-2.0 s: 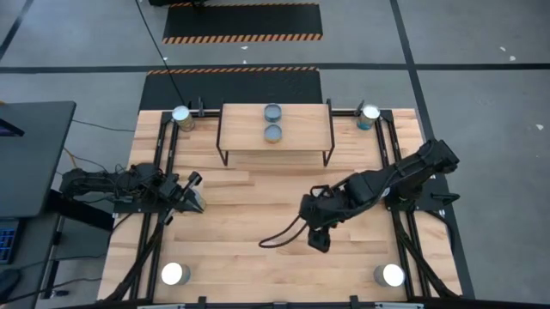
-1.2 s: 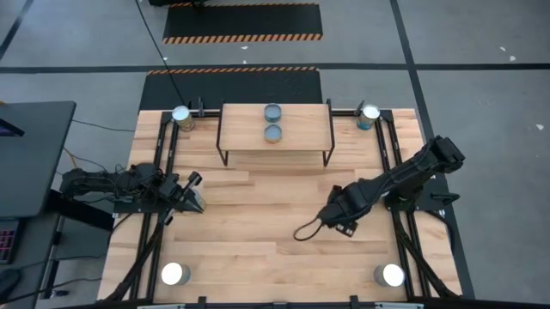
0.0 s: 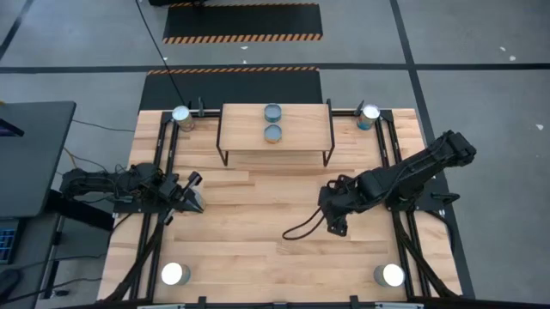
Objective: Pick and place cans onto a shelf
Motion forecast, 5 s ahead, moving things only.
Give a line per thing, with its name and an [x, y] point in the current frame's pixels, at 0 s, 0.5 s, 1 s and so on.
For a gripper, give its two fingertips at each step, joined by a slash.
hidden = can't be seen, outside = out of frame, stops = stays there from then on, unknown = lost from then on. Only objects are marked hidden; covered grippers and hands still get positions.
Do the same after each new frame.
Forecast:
tall can with blue label: hidden hidden [377, 192] [377, 192] [377, 192] [377, 192] [376, 192] [364, 185] [343, 166] [321, 147] [310, 154]
robot's right gripper: [328, 220]/[333, 200] [357, 208]/[362, 188] [371, 201]/[379, 181] [368, 193]/[379, 175] [371, 194]/[381, 177] [374, 201]/[383, 183] [376, 199]/[383, 184] [361, 194]/[368, 179] [331, 180]/[334, 163] [315, 153]/[316, 133] [320, 159]/[321, 139]

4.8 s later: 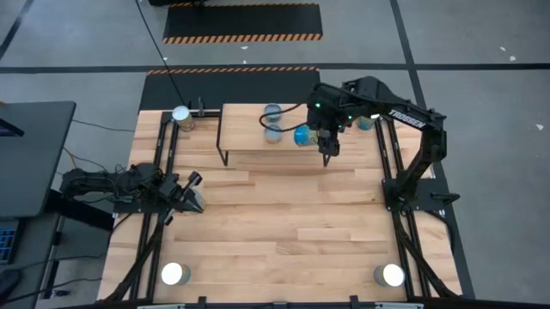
tall can with blue label: [308, 136] [315, 181] [336, 207] [335, 211] [329, 211] stops
robot's right gripper: [319, 145]/[321, 126] [327, 188]/[326, 169] [344, 220]/[345, 201] [347, 222]/[348, 204] [332, 220]/[332, 198] [330, 220]/[330, 196] [339, 213]/[345, 188] [349, 224]/[355, 202] [337, 227]/[340, 205] [324, 218]/[330, 197] [323, 215]/[328, 194]

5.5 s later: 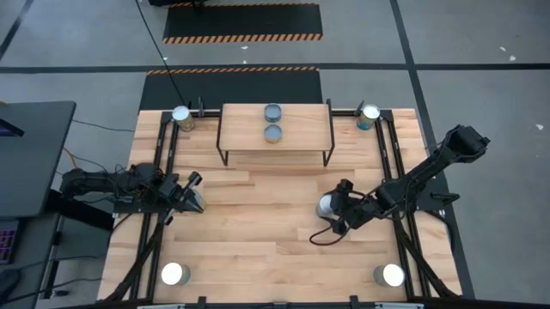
tall can with blue label: [327, 207] [325, 209] [325, 210] [325, 211] [314, 207] [294, 177] [290, 135] [300, 111] [309, 105] [313, 107] [314, 108]
robot's right gripper: [320, 217]/[324, 195] [317, 220]/[319, 197] [321, 219]/[325, 197] [320, 219]/[323, 200] [310, 219]/[312, 199] [288, 186]/[289, 164] [286, 142]/[288, 122] [294, 111]/[299, 95] [300, 106]/[306, 93] [308, 108]/[314, 94] [307, 108]/[312, 94]

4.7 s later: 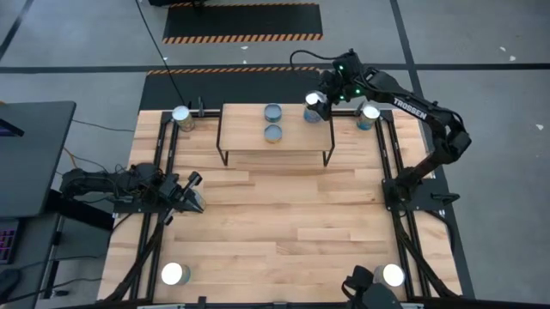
robot's right gripper: [307, 108]/[313, 94] [307, 110]/[314, 96] [307, 108]/[315, 91] [308, 113]/[314, 92] [336, 112]/[350, 91] [359, 99]/[380, 85] [364, 110]/[387, 103] [367, 145]/[386, 137] [353, 196]/[365, 184] [352, 259]/[358, 242] [360, 304]/[359, 279]

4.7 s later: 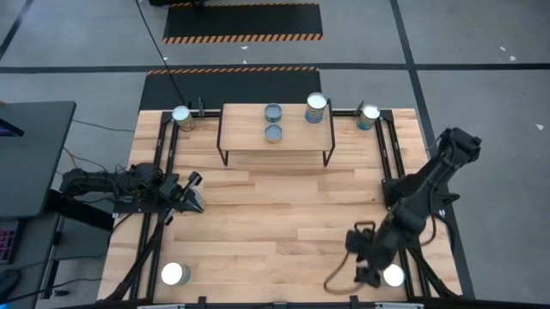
robot's right gripper: [355, 282]/[357, 263] outside/[366, 284] outside/[379, 295] [394, 307]/[392, 280] [394, 300]/[392, 272] [396, 292]/[395, 263] [404, 293]/[401, 265] [398, 291]/[393, 263] [397, 291]/[391, 263] [397, 294]/[391, 271] [397, 298]/[390, 272]

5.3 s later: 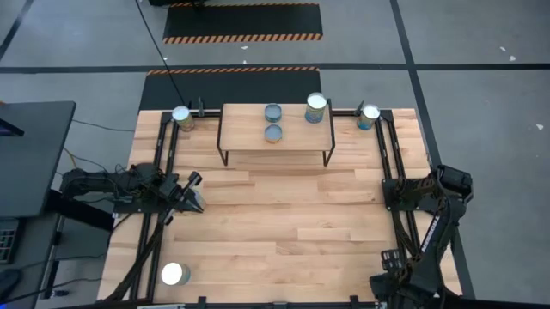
tall can with blue label: [389, 276] [347, 276] hidden [310, 251] hidden hidden hidden [309, 232] stops
robot's right gripper: [398, 297]/[391, 274] [360, 285]/[349, 264] [333, 246]/[317, 232] [325, 245]/[305, 238] [321, 238]/[302, 232] [318, 233]/[299, 225] [320, 239]/[299, 230] [327, 249]/[310, 231] [331, 240]/[323, 218] [323, 239]/[315, 215] [313, 238]/[308, 214]

